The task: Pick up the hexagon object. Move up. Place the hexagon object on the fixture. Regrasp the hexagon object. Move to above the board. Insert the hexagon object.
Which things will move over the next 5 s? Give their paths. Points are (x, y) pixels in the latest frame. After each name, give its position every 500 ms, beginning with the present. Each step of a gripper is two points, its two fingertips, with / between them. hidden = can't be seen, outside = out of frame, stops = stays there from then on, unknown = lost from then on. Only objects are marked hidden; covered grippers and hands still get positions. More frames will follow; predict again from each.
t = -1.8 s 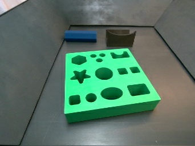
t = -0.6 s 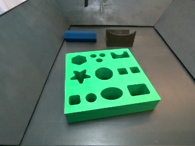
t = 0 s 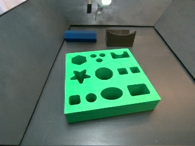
blue hexagonal prism: (80, 36) (80, 36) (80, 36) (81, 36) (81, 35) (82, 34) (82, 29) (81, 19) (81, 9) (80, 1) (87, 3)
gripper: (98, 21)/(90, 15) (95, 29)/(93, 22) (91, 39)/(95, 31) (86, 45)/(90, 37) (87, 41)/(89, 38) (87, 41)/(89, 37) (88, 35)/(90, 32) (88, 27)/(90, 24) (88, 15)/(90, 12) (87, 2)/(89, 0) (96, 8)/(95, 5)

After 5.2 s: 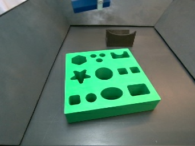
blue hexagonal prism: (91, 5) (101, 8) (110, 5) (120, 1) (123, 0) (122, 2) (123, 6) (123, 17) (123, 25) (123, 26) (122, 27)
gripper: (100, 9)/(98, 7) (111, 11)/(105, 9) (122, 6)/(114, 5) (127, 2)/(118, 3) (127, 2)/(118, 2) (127, 2)/(118, 2) (125, 15)/(116, 15) (123, 30)/(116, 30) (124, 35)/(116, 34) (130, 31)/(112, 31) (133, 17)/(114, 17)

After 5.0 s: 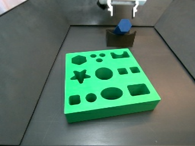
gripper: (133, 17)/(114, 17) (138, 7)/(117, 5) outside outside outside outside outside outside outside (134, 17)/(114, 17) (133, 30)/(114, 30)

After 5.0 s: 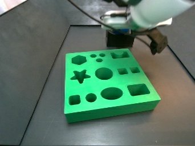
blue hexagonal prism: (122, 27) (122, 21) (124, 7) (119, 3) (112, 1) (105, 0) (99, 2) (93, 3) (91, 5) (87, 12) (83, 19)
gripper: (133, 30)/(114, 30) (128, 23)/(119, 23) (132, 6)/(123, 6) outside outside outside outside outside outside outside (88, 4)/(72, 1)

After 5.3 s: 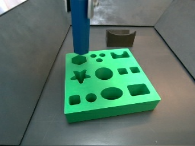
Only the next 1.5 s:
blue hexagonal prism: (80, 24) (80, 32) (76, 37) (76, 38)
gripper: (88, 18)/(75, 14) (87, 27)/(75, 23) (82, 32)/(69, 28) (83, 32)/(70, 28)

